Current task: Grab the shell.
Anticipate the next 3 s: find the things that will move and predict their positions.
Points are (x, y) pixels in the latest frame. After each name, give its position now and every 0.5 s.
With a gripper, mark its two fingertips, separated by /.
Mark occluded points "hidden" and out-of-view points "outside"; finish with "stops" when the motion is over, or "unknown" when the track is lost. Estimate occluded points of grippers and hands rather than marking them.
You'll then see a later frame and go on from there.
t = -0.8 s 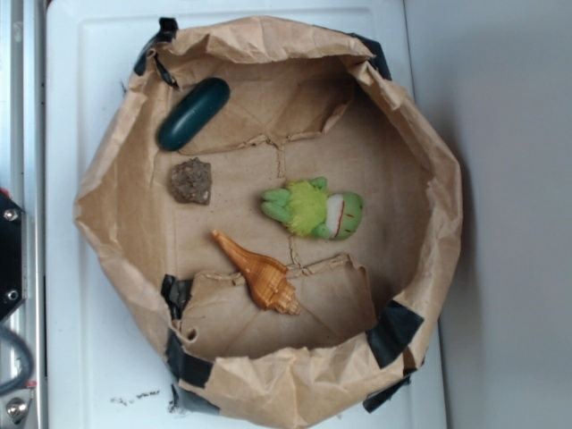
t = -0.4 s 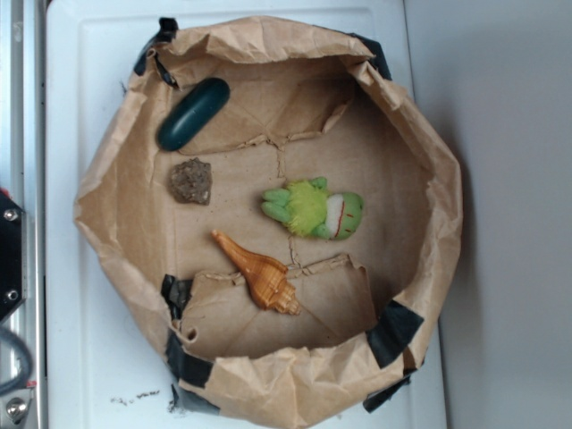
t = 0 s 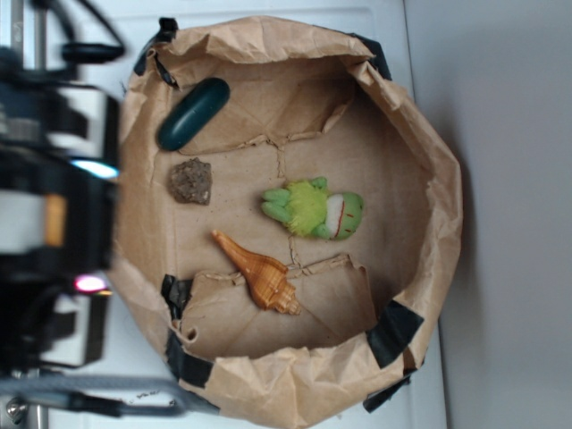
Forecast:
black robot gripper: (111, 132)/(98, 329) (180, 140)/(140, 317) (248, 147)/(181, 305) (317, 154)/(222, 294) (322, 181)/(234, 299) (311, 212)/(239, 309) (300, 243)/(243, 318)

